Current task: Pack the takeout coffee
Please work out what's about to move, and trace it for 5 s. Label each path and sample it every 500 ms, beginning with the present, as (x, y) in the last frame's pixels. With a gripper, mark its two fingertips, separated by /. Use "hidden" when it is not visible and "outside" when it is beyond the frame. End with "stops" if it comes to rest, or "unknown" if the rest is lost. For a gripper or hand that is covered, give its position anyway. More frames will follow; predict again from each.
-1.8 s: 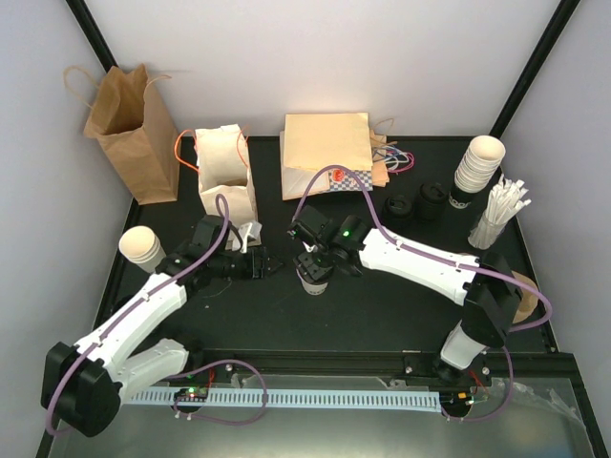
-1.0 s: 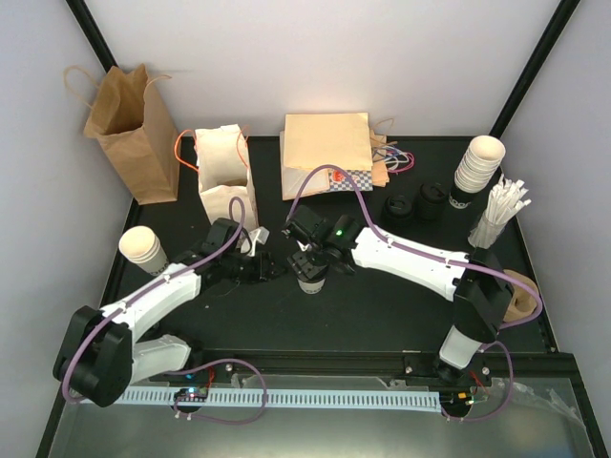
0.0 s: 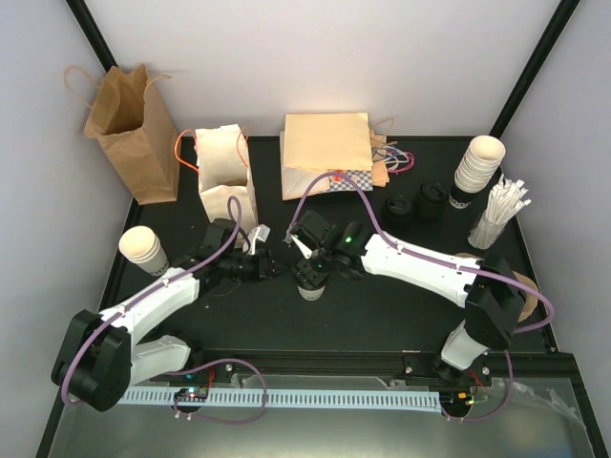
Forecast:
coffee cup with black lid: (310, 279) (310, 285) (310, 288) (311, 288) (311, 288) (313, 287) (315, 287) (313, 289) stops
robot's left gripper: (282, 269)/(290, 267) (282, 271)/(289, 268) (286, 277)/(292, 275) (288, 280)/(294, 279) (291, 281)/(295, 280) (295, 280)/(298, 279) (296, 279)/(299, 279) (291, 278)/(296, 278) (285, 278)/(294, 277) (286, 280)/(296, 278) (290, 283)/(301, 281)
robot's right gripper: (297, 277)/(316, 259) (299, 283)/(316, 264) (297, 287)/(314, 268) (297, 288)/(314, 268) (298, 289)/(314, 269) (300, 288)/(316, 269) (301, 288)/(319, 269) (298, 288)/(316, 268) (299, 293)/(315, 272) stops

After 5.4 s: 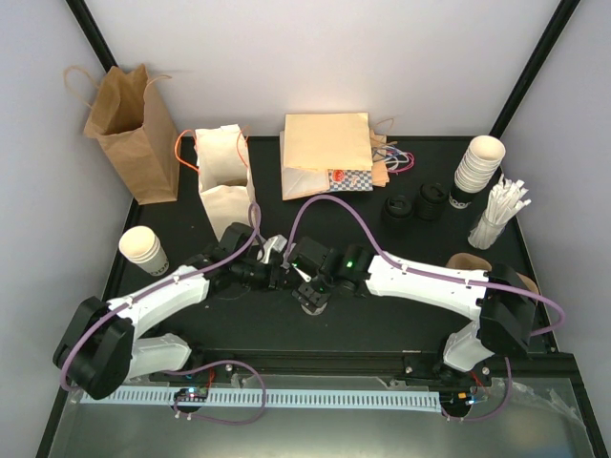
robot's left gripper: (293, 284)/(303, 282) (294, 283)/(303, 282) (288, 283)/(300, 282) (277, 268)/(298, 267) (261, 265)/(287, 268) (258, 268)/(283, 274) (258, 271)/(282, 277) stops
robot's right gripper: (299, 297)/(316, 273) (298, 298)/(322, 269) (307, 278)/(339, 254) (316, 263)/(352, 246) (310, 270)/(346, 255) (299, 278)/(338, 269) (297, 280)/(335, 273) (294, 286)/(333, 280) (296, 286)/(331, 283) stops

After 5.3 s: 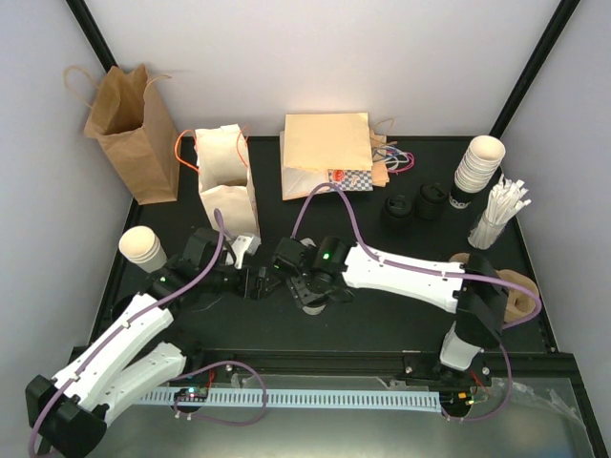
coffee cup with black lid: (313, 294) (310, 300) (307, 307) stops
robot's left gripper: (259, 274)/(283, 281) (265, 275)/(288, 279) (270, 278)/(291, 280) (271, 278)/(291, 280) (279, 284)/(290, 284) (284, 290)/(292, 290) (286, 293)/(294, 293) (289, 294)/(296, 294) (293, 294)/(298, 295) (292, 291)/(299, 292) (285, 291)/(295, 293)
robot's right gripper: (301, 294)/(326, 281) (301, 306)/(319, 284) (300, 313)/(315, 289) stops

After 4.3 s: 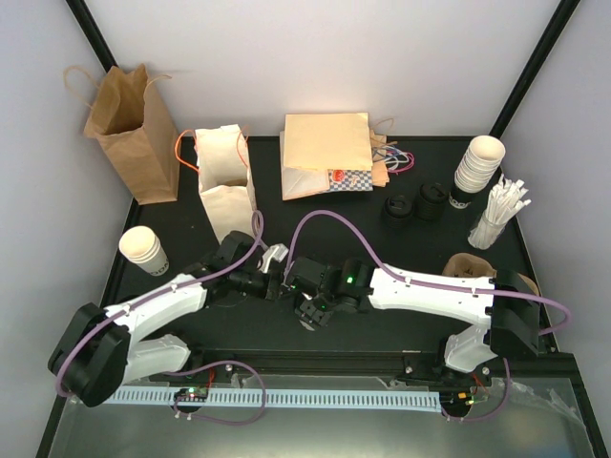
robot's right gripper: (303, 316)/(319, 293) (299, 316)/(314, 293) (297, 315)/(312, 292) (296, 315)/(314, 288) (298, 310)/(322, 278) (313, 277)/(345, 250) (317, 280)/(350, 260) (309, 310)/(342, 289) (298, 322)/(330, 301) (294, 321)/(324, 300) (297, 317)/(328, 297)

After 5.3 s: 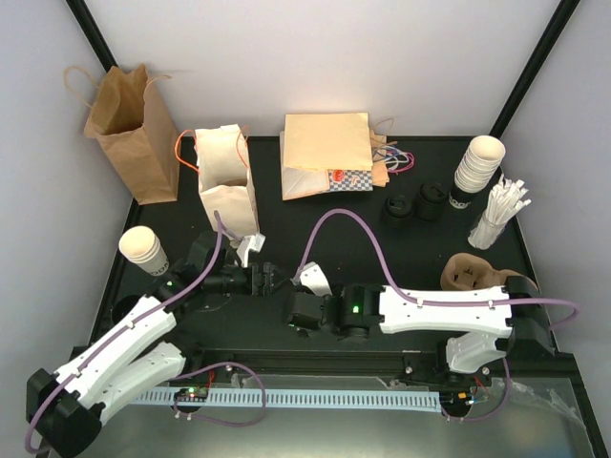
robot's left gripper: (274, 277)/(292, 277) (268, 277)/(286, 277) (267, 276)/(285, 277) (267, 277)/(285, 278) (267, 277)/(285, 278) (266, 278)/(284, 278) stops
robot's right gripper: (296, 314)/(327, 296) (293, 310)/(324, 296) (295, 307)/(326, 295) (296, 306)/(325, 295) (297, 306)/(325, 295) (296, 306)/(324, 295) (295, 303)/(326, 292) (289, 302)/(322, 292) (293, 294)/(327, 289) stops

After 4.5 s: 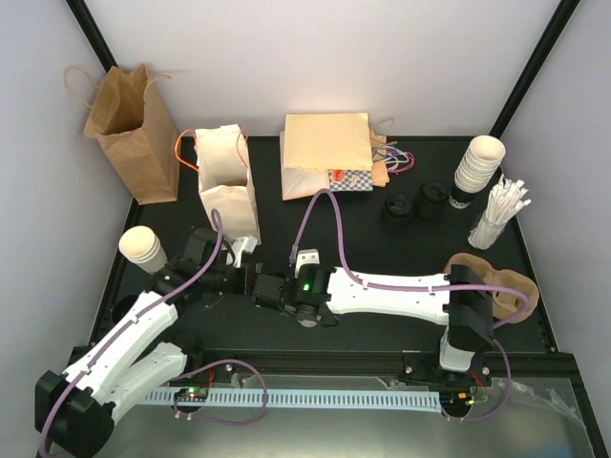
coffee cup with black lid: (307, 306) (308, 307) (308, 309) (307, 314) (305, 322) (305, 321) (305, 321) (305, 321) (305, 320) (305, 320) (304, 314)
robot's left gripper: (262, 279)/(281, 279) (262, 279)/(280, 279) (261, 279)/(279, 280) (262, 281)/(280, 281) (277, 301)/(286, 300) (282, 310)/(287, 309) (288, 310)/(290, 310) (286, 309)/(289, 309) (285, 309)/(289, 308) (283, 307)/(288, 307) (260, 277)/(271, 277)
robot's right gripper: (292, 294)/(326, 290) (293, 298)/(325, 295) (294, 301)/(323, 296) (298, 317)/(318, 297) (296, 328)/(308, 301) (296, 327)/(307, 301) (297, 327)/(309, 301) (297, 327)/(309, 301) (296, 327)/(307, 300) (296, 326)/(307, 300) (295, 320)/(307, 294)

